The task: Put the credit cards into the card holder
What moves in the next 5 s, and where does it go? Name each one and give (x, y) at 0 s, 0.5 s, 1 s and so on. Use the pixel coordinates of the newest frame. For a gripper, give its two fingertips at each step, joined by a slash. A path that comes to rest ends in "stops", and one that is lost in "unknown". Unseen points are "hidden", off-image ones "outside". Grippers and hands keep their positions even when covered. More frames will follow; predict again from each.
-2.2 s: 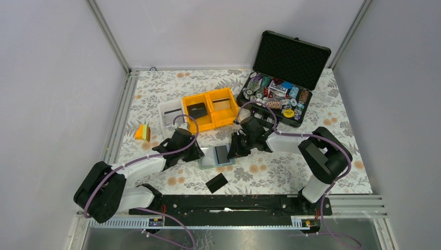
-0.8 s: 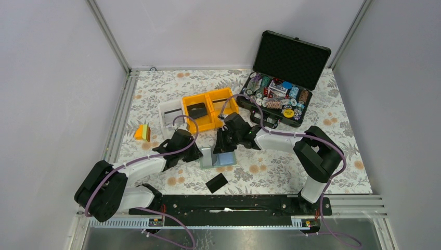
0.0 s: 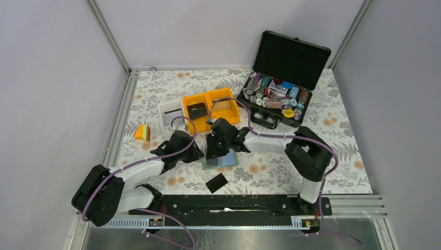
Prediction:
robot's left gripper: (200, 155)/(203, 154) (185, 152)/(200, 146) (180, 129)/(198, 123) (187, 103)/(203, 109) (195, 107)/(204, 114) (195, 111)/(202, 118) (195, 111)/(201, 119) (197, 113)/(200, 116) (196, 113)/(198, 115) stops
robot's right gripper: (207, 158)/(211, 157) (209, 153)/(218, 149) (215, 152)/(227, 147) (232, 136)/(245, 133) (242, 135)/(255, 132) stops

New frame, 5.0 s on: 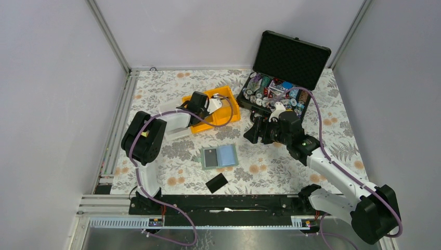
robot's left gripper: (194, 111)/(197, 116) (194, 110)/(195, 112) (192, 108)/(195, 112) (191, 106)/(194, 110) (189, 104)/(192, 108) (190, 105)/(190, 106) stops

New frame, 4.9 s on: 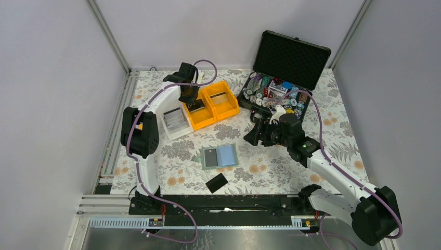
robot's left gripper: (190, 103)/(190, 103) (190, 107)/(191, 107) (191, 107)/(192, 107) (191, 104)/(199, 104) (189, 98)/(197, 102) (190, 99)/(197, 104) (191, 102)/(198, 107) (192, 107)/(197, 110) (194, 109)/(200, 111) (167, 95)/(182, 93) (154, 121)/(163, 118)

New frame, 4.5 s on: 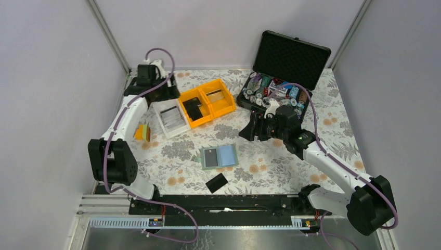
orange two-compartment bin: (207, 104) (209, 107) (212, 110) (214, 113) (213, 115) (214, 125) (223, 128) (224, 129) (225, 128) (224, 126) (224, 124)
white bin: (172, 117) (174, 119) (175, 120) (177, 121) (176, 121) (174, 125) (183, 126) (185, 126) (185, 125) (185, 121) (185, 120)
black credit card: (194, 108) (197, 111) (200, 114) (203, 116) (202, 118) (202, 125) (211, 128) (213, 129) (214, 128) stops
robot's left gripper: (165, 97)/(179, 94) (154, 121)/(163, 118) (160, 119)/(162, 119) (166, 121)/(168, 121) (164, 121)/(167, 121) (161, 122)/(164, 122) (172, 122)/(175, 122) (163, 113)/(181, 111) (163, 125)/(179, 118) (168, 123)/(176, 119) (172, 120)/(176, 119)
robot's right gripper: (239, 134)/(250, 132) (242, 137)/(253, 135) (240, 139)/(252, 137) (232, 129)/(241, 126) (224, 129)/(233, 125) (224, 129)/(233, 124) (218, 126)/(227, 121) (210, 127)/(216, 122) (210, 124)/(216, 118) stops

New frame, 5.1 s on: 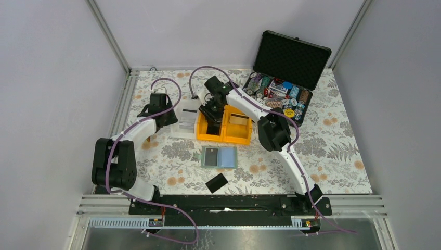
robot's right gripper: (210, 126)/(212, 123) (208, 126)/(212, 122) (209, 126)/(215, 118) (209, 124)/(215, 113) (207, 120)/(212, 109) (211, 116)/(213, 111) (212, 119)/(213, 115) (211, 122)/(215, 114) (213, 118)/(214, 115) (213, 115)/(213, 115) (214, 111)/(214, 111)

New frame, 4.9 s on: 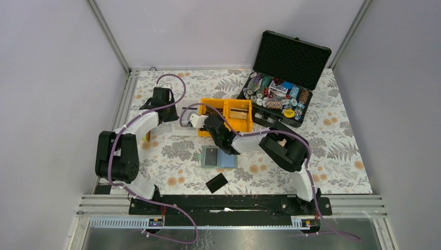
black credit card: hidden (215, 118) (223, 115) (222, 132) (220, 144) (219, 148) (219, 150) (221, 151) (224, 155) stops
robot's left gripper: (173, 117)/(176, 117) (171, 118)/(177, 116) (162, 109)/(179, 104) (201, 125)/(211, 127) (214, 139)/(217, 141) (217, 145)/(217, 145) (216, 145)/(216, 145) (212, 141)/(217, 143) (191, 154)/(206, 150) (194, 158)/(200, 157) (195, 158)/(196, 158)
robot's right gripper: (214, 112)/(214, 112) (217, 108)/(217, 108) (226, 113)/(226, 113) (228, 137)/(228, 137) (225, 143)/(225, 143) (223, 146)/(223, 146) (220, 148)/(220, 147) (221, 148)/(221, 148) (225, 155)/(225, 155) (226, 158)/(226, 158) (223, 156)/(223, 156)

